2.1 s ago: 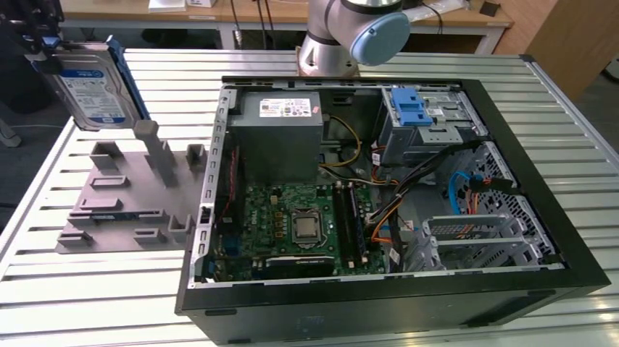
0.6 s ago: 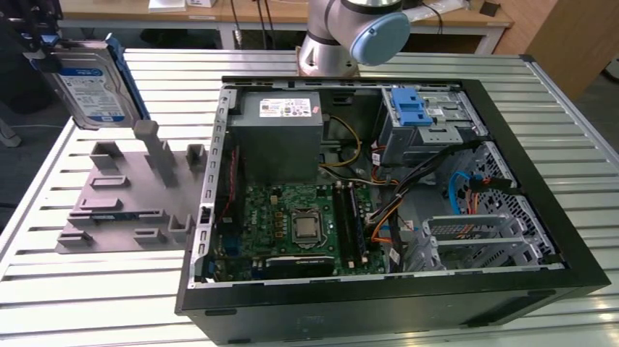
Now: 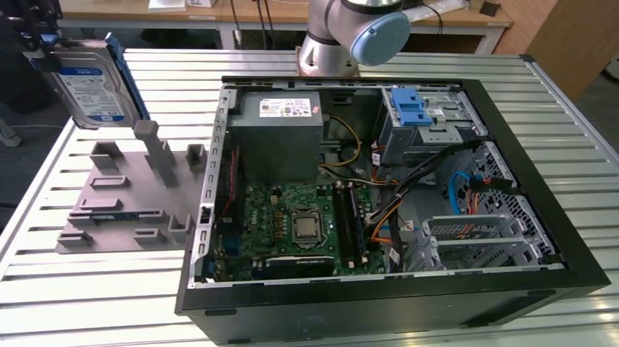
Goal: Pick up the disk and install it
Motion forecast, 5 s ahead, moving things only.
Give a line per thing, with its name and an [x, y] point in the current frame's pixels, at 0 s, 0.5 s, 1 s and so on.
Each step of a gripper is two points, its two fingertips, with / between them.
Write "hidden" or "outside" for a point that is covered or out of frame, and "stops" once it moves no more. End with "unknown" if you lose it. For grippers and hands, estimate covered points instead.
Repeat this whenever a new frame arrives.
hard disk in blue caddy: [94, 83] [94, 83] [93, 81] [92, 79] [90, 75] [89, 71] [88, 69] [87, 68] stops
gripper: [66, 64]/[57, 75] [65, 63]/[57, 75] [65, 62]/[56, 73] [62, 58]/[54, 70] [59, 54]/[51, 65] [57, 50]/[48, 61] [56, 48]/[47, 59] [55, 46]/[46, 57] [54, 45]/[45, 56] stops

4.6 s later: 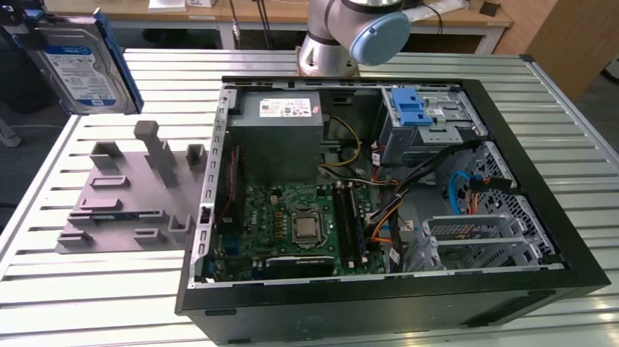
hard disk in blue caddy: [85, 65] [84, 63] [84, 62] [83, 60] [82, 59] [80, 56] [79, 53] [77, 50] [75, 46] [71, 39] [68, 32]
gripper: [53, 43]/[43, 54] [52, 41]/[43, 53] [51, 40]/[41, 51] [50, 38]/[40, 49] [48, 36]/[39, 47] [47, 34]/[37, 45] [46, 31]/[36, 42] [44, 28]/[34, 39] [40, 22]/[29, 32] [35, 14]/[24, 24] [30, 6]/[19, 17]

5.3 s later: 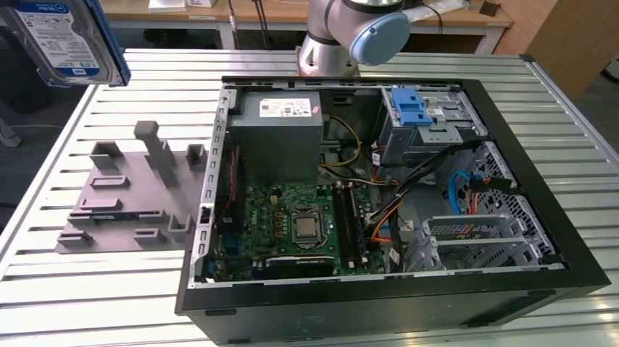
hard disk in blue caddy: [66, 28] [63, 22] [61, 17] [60, 15] [60, 15] [62, 18] [65, 20] [70, 21] [73, 23] [76, 25] [81, 26]
gripper: [27, 1]/[15, 12] outside/[10, 4] outside outside outside outside outside outside/[14, 0] outside/[16, 2] outside/[15, 5] outside/[25, 6]

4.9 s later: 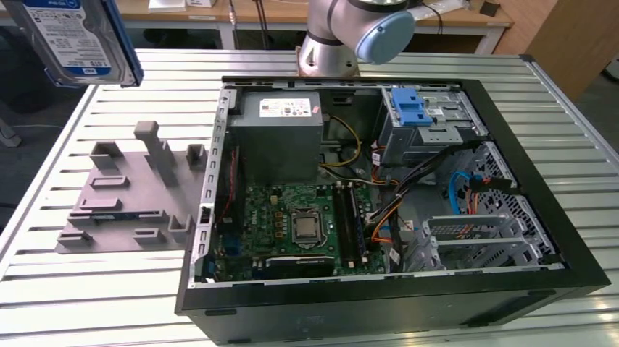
hard disk in blue caddy: [79, 26] [85, 28] [89, 30] [90, 32] [93, 35] [97, 37] [102, 40] [107, 41] [113, 43] [117, 44] [122, 46]
gripper: outside/[23, 6] outside/[31, 6] outside/[34, 8] outside/[34, 11] [49, 2]/[37, 13] [53, 4]/[42, 15] [59, 5]/[47, 17] [65, 7]/[54, 19] [71, 9]/[60, 21] [76, 11]/[65, 23] [81, 12]/[71, 25]

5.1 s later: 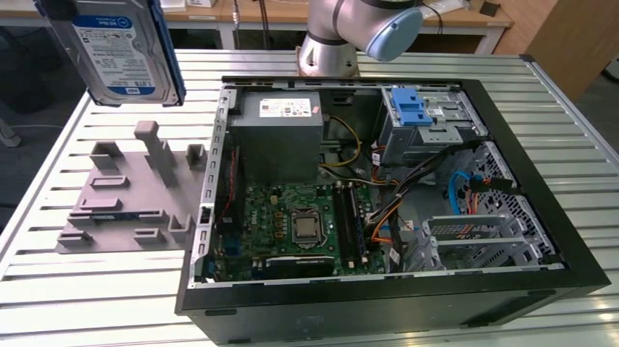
hard disk in blue caddy: [123, 46] [128, 48] [134, 49] [139, 50] [144, 51] [150, 52] [155, 53] [160, 54] [164, 54] [167, 55] [171, 56]
gripper: [83, 12]/[72, 25] [89, 13]/[79, 26] [95, 14]/[86, 27] [102, 15]/[93, 28] [108, 16]/[99, 29] [114, 17]/[106, 30] [121, 18]/[112, 31] [126, 19]/[118, 32] [131, 19]/[123, 32] [136, 20]/[128, 33] [140, 20]/[133, 33]

